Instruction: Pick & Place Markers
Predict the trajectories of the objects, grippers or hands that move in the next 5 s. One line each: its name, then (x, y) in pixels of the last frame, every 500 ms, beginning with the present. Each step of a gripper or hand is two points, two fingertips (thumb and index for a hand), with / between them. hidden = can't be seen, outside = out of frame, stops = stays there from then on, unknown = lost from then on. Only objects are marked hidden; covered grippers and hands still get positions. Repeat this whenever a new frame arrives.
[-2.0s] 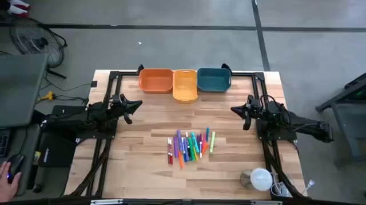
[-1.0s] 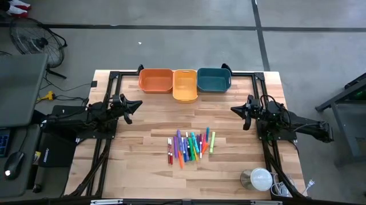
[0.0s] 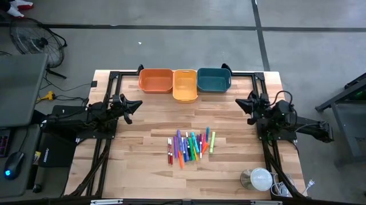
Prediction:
light green highlighter: (212, 142) (212, 142) (212, 142) (212, 142) (212, 142) (212, 142) (212, 142) (212, 142) (213, 143) (216, 144) (219, 146)
robot's right gripper: (235, 100)/(235, 100) (240, 92)/(240, 92) (219, 96)/(219, 96) (204, 102)/(204, 102) (208, 111)/(208, 111) (219, 120)/(220, 119) (218, 130)/(225, 128) (209, 138)/(218, 136) (211, 138)/(219, 136) (214, 140)/(223, 139) (217, 144)/(223, 143)

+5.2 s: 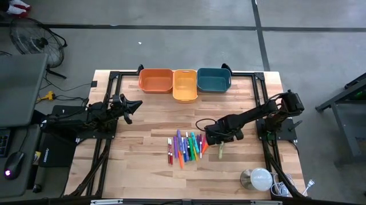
light green highlighter: (221, 148) (223, 146) (220, 133) (218, 122) hidden hidden hidden (215, 80) (216, 81) hidden hidden
hand on the left: outside outside outside outside outside outside (212, 204)/(214, 199) (213, 199)/(216, 191) (208, 195)/(213, 187) (209, 198)/(213, 191) (209, 202)/(213, 195)
robot's right gripper: (219, 144)/(223, 143) (219, 140)/(221, 139) (214, 134)/(215, 132) (212, 117)/(212, 115) (214, 93)/(214, 91) (209, 84)/(209, 82) (209, 77)/(209, 75) (209, 78)/(209, 76) (211, 84)/(210, 82) (211, 86)/(211, 83) (213, 83)/(213, 79)

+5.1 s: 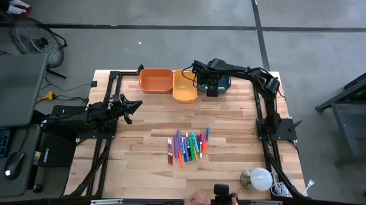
robot's right gripper: (213, 86)/(214, 81) (214, 108)/(214, 103) (215, 126)/(211, 122) (210, 133)/(206, 130) (209, 132)/(205, 131) (209, 133)/(205, 132) (208, 134)/(205, 132) (208, 133)/(207, 133) (208, 132)/(207, 131) (207, 129)/(206, 128) (199, 111)/(199, 110)

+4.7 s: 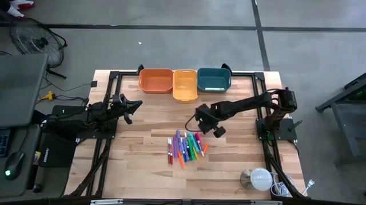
hand on the right: outside outside (213, 202)/(219, 200) (195, 195)/(201, 190) (194, 196)/(201, 191) (197, 199)/(205, 196) outside outside outside outside outside
robot's right gripper: (205, 124)/(205, 124) (198, 103)/(197, 102) (193, 85)/(192, 85) (191, 81)/(190, 81) (191, 84)/(189, 83) (191, 85)/(189, 83) (192, 77)/(192, 75) (198, 98)/(200, 96) (212, 116)/(212, 114) (213, 141)/(211, 139) (210, 146)/(208, 144)

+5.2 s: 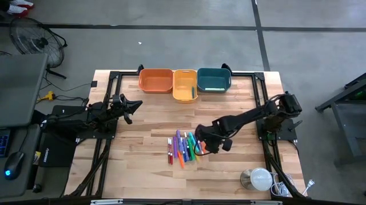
pink marker: (200, 139) hidden hidden hidden hidden hidden hidden (205, 131) stops
white marker with maroon cap: (200, 145) (200, 145) (200, 145) (200, 145) (199, 143) (197, 138) stops
robot's right gripper: (209, 144)/(207, 143) (210, 146)/(203, 143) (209, 151)/(203, 148) (209, 150)/(205, 148) (209, 146)/(208, 146) (209, 135)/(208, 134) (210, 130)/(209, 130) (202, 123)/(201, 122) (193, 98)/(192, 97) (189, 85)/(188, 85) (189, 86)/(187, 85)

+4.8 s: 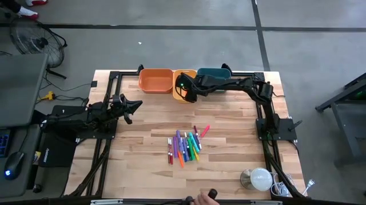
robot's right gripper: (189, 85)/(188, 85) (189, 86)/(187, 85) (189, 82)/(188, 80) (194, 87)/(195, 85) (207, 112)/(206, 110) (205, 132)/(203, 130) (206, 130)/(204, 128) (208, 132)/(203, 127) (207, 133)/(203, 129) (206, 133)/(204, 132) (207, 133)/(206, 132)

